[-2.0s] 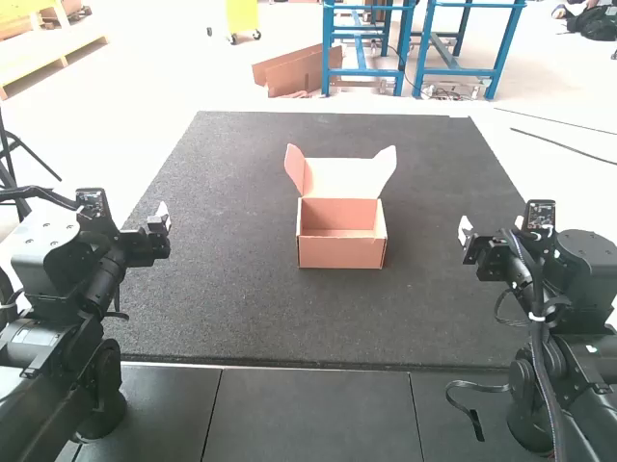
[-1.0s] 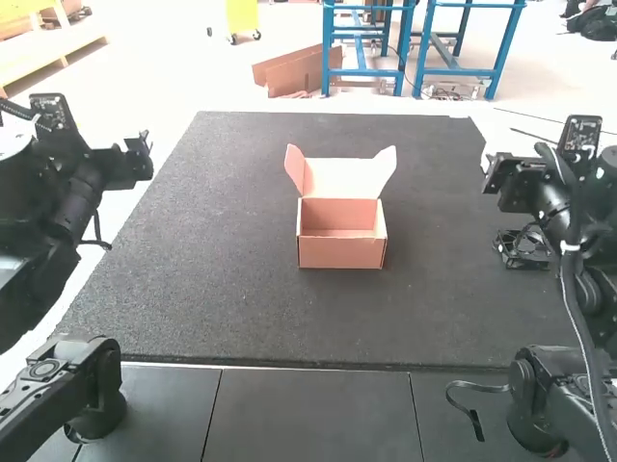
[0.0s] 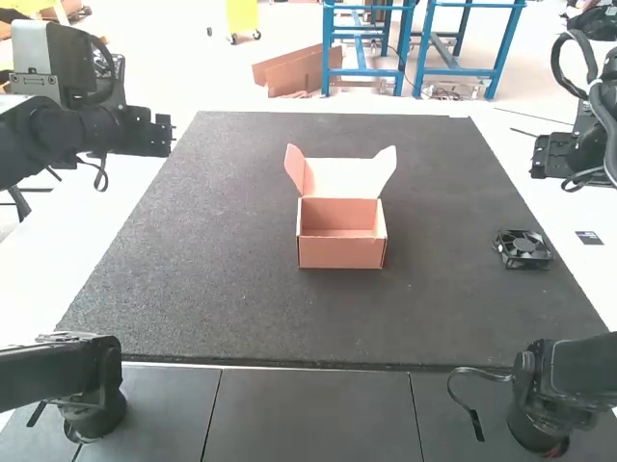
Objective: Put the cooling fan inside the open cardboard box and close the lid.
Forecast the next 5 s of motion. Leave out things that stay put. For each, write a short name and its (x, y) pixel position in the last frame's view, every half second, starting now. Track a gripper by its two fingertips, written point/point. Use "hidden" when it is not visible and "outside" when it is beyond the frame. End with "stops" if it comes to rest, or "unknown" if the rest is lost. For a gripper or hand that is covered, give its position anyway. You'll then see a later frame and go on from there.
black cooling fan: (523, 249) (523, 249) (523, 249) (523, 249) (524, 249) (525, 249) (523, 249) (516, 230) (496, 163) (385, 166) (349, 183)
robot's left gripper: (118, 125)/(173, 125) (127, 136)/(180, 136) (126, 141)/(179, 142) (122, 144)/(177, 145) (122, 145)/(176, 146) (122, 145)/(176, 146) (116, 141)/(172, 143) (115, 131)/(171, 132) (117, 140)/(172, 141) (117, 147)/(172, 148) (114, 146)/(170, 147)
robot's right gripper: (539, 175)/(592, 177) (562, 218)/(612, 219) (556, 237)/(600, 236) (553, 236)/(594, 235) (545, 238)/(583, 239) (545, 247)/(574, 249) (547, 250)/(547, 250) (541, 239)/(541, 239) (529, 156)/(529, 156) (411, 155)/(411, 155) (371, 190)/(371, 190)

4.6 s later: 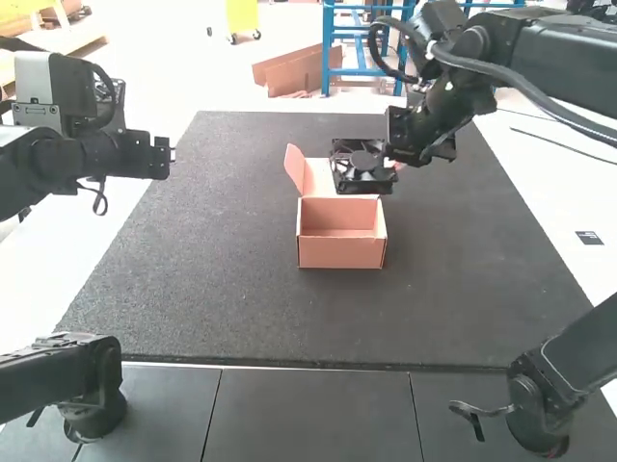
black cooling fan: (362, 167) (345, 188) (338, 207) (346, 224) (349, 234) stops
robot's left gripper: (116, 146)/(172, 147) (112, 145)/(169, 146) (111, 145)/(168, 146) (113, 143)/(170, 144) (143, 144)/(193, 145) (195, 141)/(239, 145) (209, 137)/(250, 141) (252, 137)/(291, 142) (256, 140)/(295, 143) (234, 124)/(276, 131) (250, 142)/(289, 149)
robot's right gripper: (392, 166)/(392, 166) (367, 195)/(367, 195) (360, 200)/(360, 200) (351, 216)/(373, 217) (357, 139)/(394, 143) (380, 145)/(417, 146) (374, 143)/(409, 144) (370, 146)/(402, 152) (369, 147)/(400, 154) (369, 147)/(400, 153) (369, 137)/(399, 143)

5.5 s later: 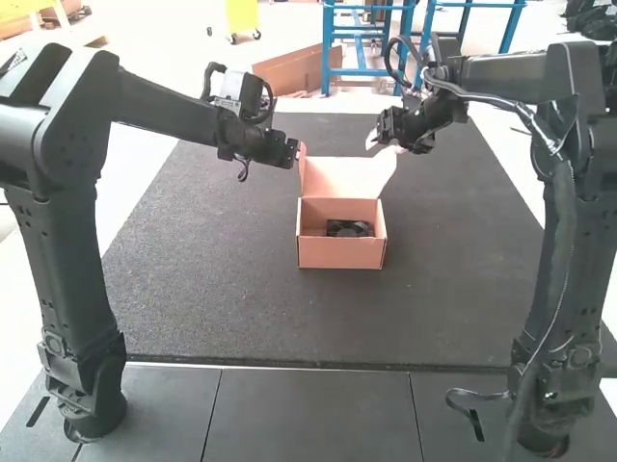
robot's left gripper: (261, 146)/(299, 150) (262, 146)/(300, 150) (262, 148)/(300, 152) (262, 143)/(300, 147) (261, 147)/(299, 151) (268, 147)/(305, 147) (271, 166)/(307, 167) (274, 177)/(311, 179) (264, 190)/(302, 193) (247, 136)/(288, 140) (291, 132)/(331, 137)
robot's right gripper: (369, 145)/(392, 150) (381, 146)/(384, 146) (389, 150)/(389, 150) (385, 150)/(385, 150) (388, 157)/(388, 157) (392, 168)/(392, 168) (388, 181)/(388, 181) (382, 197)/(382, 197) (382, 223)/(386, 222) (390, 162)/(428, 160) (440, 141)/(483, 141)

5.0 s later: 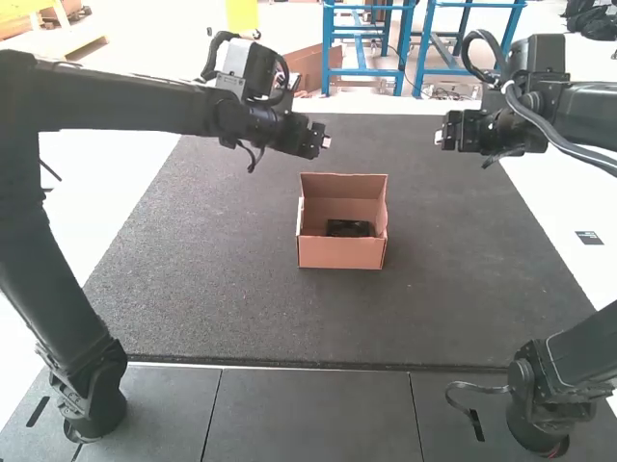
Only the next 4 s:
cardboard box with lid: (342, 220) (342, 225) (341, 230) stops
robot's left gripper: (291, 132)/(331, 137) (293, 172)/(331, 180) (292, 212)/(328, 224) (263, 97)/(306, 102) (209, 51)/(258, 53) (158, 121)/(211, 123) (133, 165)/(187, 167) (140, 205)/(190, 200) (105, 216)/(157, 203)
robot's right gripper: (440, 141)/(483, 141) (435, 152)/(476, 153) (433, 160)/(474, 162) (432, 155)/(473, 159) (431, 110)/(473, 108) (463, 138)/(516, 133) (488, 176)/(548, 172) (473, 215)/(527, 212) (465, 224)/(516, 222)

